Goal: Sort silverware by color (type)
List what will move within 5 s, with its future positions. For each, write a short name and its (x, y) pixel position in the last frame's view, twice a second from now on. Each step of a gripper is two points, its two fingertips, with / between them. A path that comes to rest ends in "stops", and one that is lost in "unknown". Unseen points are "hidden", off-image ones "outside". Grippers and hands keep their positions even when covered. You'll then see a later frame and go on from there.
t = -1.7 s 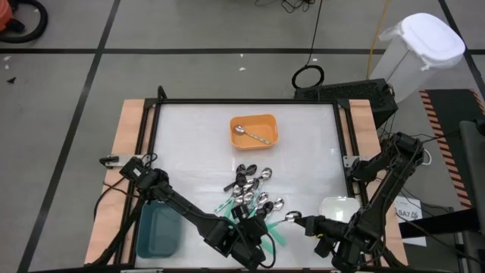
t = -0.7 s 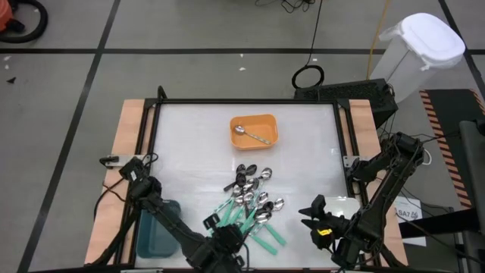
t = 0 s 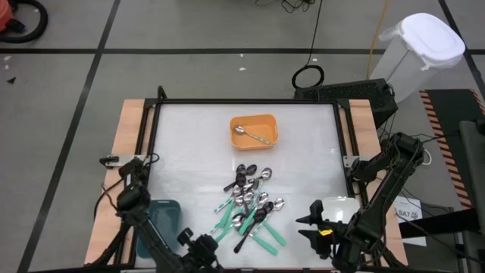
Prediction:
green-handled spoon: (225, 233) (227, 233) (228, 234) (227, 235) (224, 235) (217, 231) (188, 225) (167, 224) (163, 226) stops
robot's left gripper: (212, 241)/(215, 245) (211, 244)/(214, 247) (223, 237)/(226, 240) (223, 230)/(227, 233) (211, 240)/(214, 243) (205, 245)/(208, 249) (173, 230)/(176, 233) (159, 234)/(162, 236) (152, 238)/(156, 240) stops

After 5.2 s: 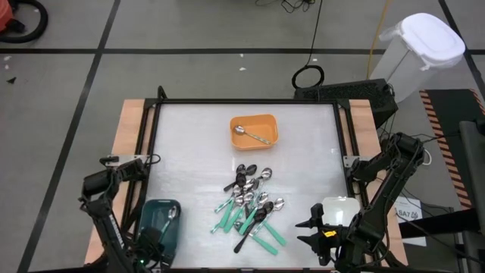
robot's left gripper: (152, 240)/(158, 243) (161, 234)/(167, 237) (184, 224)/(189, 228) (206, 207)/(211, 212) (225, 206)/(230, 211) (233, 214)/(237, 219) (238, 223)/(242, 229) (239, 224)/(243, 230) (239, 224)/(243, 229) (239, 224)/(243, 229) (241, 219)/(244, 225)
robot's right gripper: (297, 236)/(295, 225) (296, 236)/(295, 225) (286, 228)/(286, 217) (281, 239)/(281, 228) (277, 236)/(278, 227) (275, 238)/(276, 228) (276, 235)/(277, 230) (275, 232)/(276, 229) (273, 233)/(274, 229) (275, 234)/(275, 230) (279, 226)/(279, 221)

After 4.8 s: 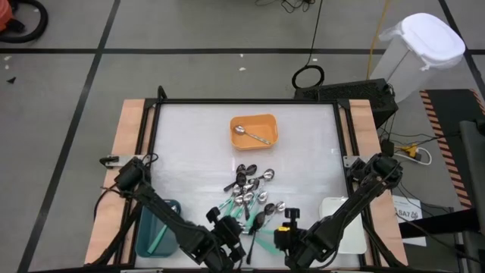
green-handled spoon: (267, 231) (271, 214) (275, 196) (278, 193) (279, 195) (278, 194) (276, 190) (276, 189) (275, 189) stops
large black spoon: (255, 237) (256, 230) (259, 222) (259, 218) stops
small black spoon: (259, 220) (267, 203) (270, 196) stops
robot's left gripper: (239, 223)/(243, 228) (243, 215)/(246, 221) (243, 214)/(247, 220) (243, 214)/(247, 219) (251, 213)/(254, 218) (262, 214)/(265, 221) (270, 206)/(273, 213) (276, 197)/(280, 203) (272, 191)/(280, 201) (276, 185)/(285, 196) (281, 187)/(287, 193)
robot's right gripper: (277, 233)/(277, 229) (282, 215)/(282, 211) (289, 194)/(290, 190) (290, 195)/(291, 191) (283, 199)/(285, 195) (285, 196)/(287, 193) (286, 192)/(289, 189) (286, 191)/(289, 187) (286, 192)/(289, 189) stops

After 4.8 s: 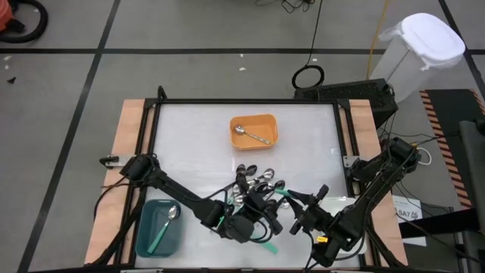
green-handled spoon: (274, 190) (274, 196) (273, 201) (268, 208) (260, 217) (252, 226) (248, 231) (249, 231) (254, 224) (262, 214) (269, 204)
robot's left gripper: (278, 185)/(286, 195) (284, 189)/(287, 193) (284, 194)/(286, 197) (278, 208)/(279, 211) (267, 218)/(267, 221) (259, 228)/(260, 231) (256, 233)/(256, 236) (257, 230)/(257, 234) (257, 221)/(259, 232) (253, 213)/(258, 227) (255, 204)/(261, 217)
robot's right gripper: (285, 194)/(287, 191) (284, 195)/(286, 192) (280, 202)/(284, 194) (279, 217)/(281, 205) (280, 221)/(281, 209) (260, 230)/(259, 217) (252, 239)/(249, 225) (249, 233)/(248, 228) (250, 227)/(250, 226) (266, 212)/(266, 212) (282, 192)/(282, 191)

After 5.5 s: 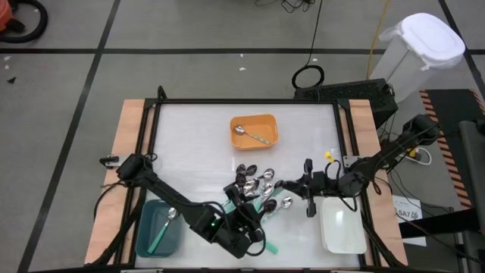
robot's left gripper: (261, 195)/(267, 208) (262, 198)/(269, 211) (263, 195)/(271, 206) (270, 187)/(278, 198) (273, 182)/(281, 192) (275, 181)/(281, 187) (272, 183)/(277, 189) (273, 178)/(278, 184) (274, 178)/(278, 183) (275, 182)/(277, 185) (269, 190)/(271, 193)
robot's right gripper: (282, 186)/(282, 186) (282, 187)/(282, 187) (283, 187)/(283, 187) (283, 187)/(283, 186) (282, 184)/(282, 183) (279, 183)/(279, 183) (280, 182)/(280, 182) (280, 179)/(280, 179) stops

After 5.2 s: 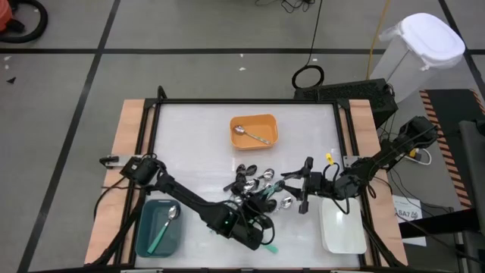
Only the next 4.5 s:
green-handled spoon: (269, 193) (249, 196) (217, 211) (186, 223) (179, 225) (171, 218) (165, 214) (162, 221) (162, 225) (165, 227)
robot's left gripper: (266, 190)/(267, 192) (248, 194)/(250, 197) (208, 219)/(210, 220) (178, 239)/(180, 240) (167, 240)/(169, 241) (167, 232)/(169, 234) (156, 230)/(158, 232) (149, 238)/(151, 240) (148, 239)/(152, 242) (151, 241)/(155, 243)

